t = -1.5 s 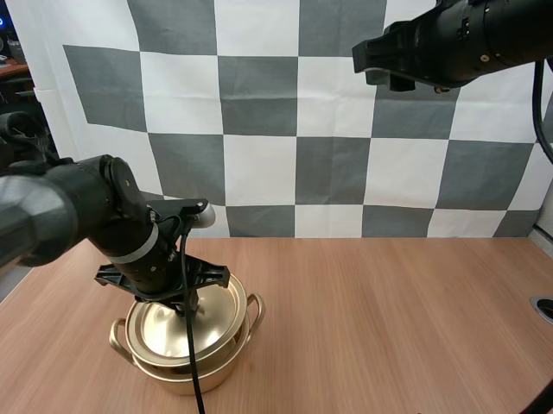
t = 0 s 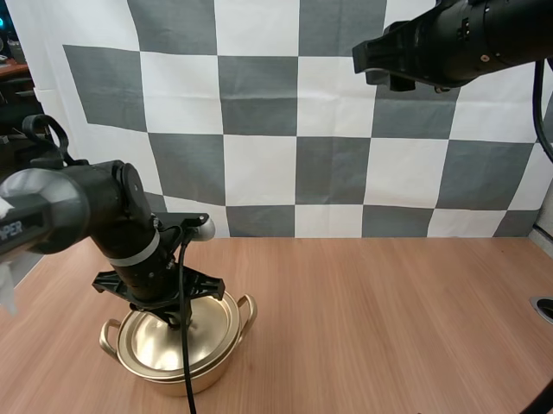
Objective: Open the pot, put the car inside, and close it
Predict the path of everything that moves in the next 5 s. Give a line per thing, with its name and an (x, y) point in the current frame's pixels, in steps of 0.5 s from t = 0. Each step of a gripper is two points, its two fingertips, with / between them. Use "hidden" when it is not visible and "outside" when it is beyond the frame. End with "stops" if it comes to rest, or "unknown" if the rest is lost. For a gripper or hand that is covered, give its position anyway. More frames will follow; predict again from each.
robot's left gripper: (171, 316)/(188, 318) (169, 317)/(188, 319) (157, 307)/(201, 317) (146, 275)/(191, 285) (128, 210)/(178, 219) (124, 202)/(175, 211) (106, 175)/(165, 185) (147, 202)/(147, 202) (165, 246)/(165, 246) (162, 258)/(162, 258) (172, 295)/(172, 295)
robot's right gripper: (373, 73)/(411, 68) (375, 72)/(409, 68) (375, 72)/(409, 68) (377, 74)/(410, 69) (378, 75)/(412, 71) (377, 90)/(434, 76) (402, 84)/(409, 80) (401, 67)/(401, 67) (424, 79)/(425, 79) (476, 132)/(476, 132) (416, 193)/(416, 193)

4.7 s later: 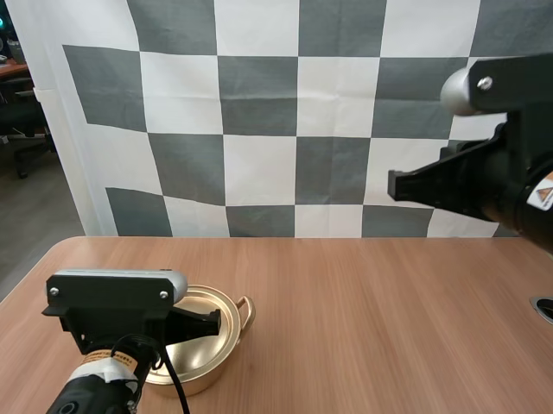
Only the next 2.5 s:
robot's left gripper: (169, 282)/(169, 282) (171, 295)/(171, 295) stops
robot's right gripper: (448, 160)/(448, 160) (408, 211)/(408, 211) (410, 228)/(410, 228) (394, 275)/(395, 275) (397, 294)/(397, 294) (397, 294)/(397, 294)

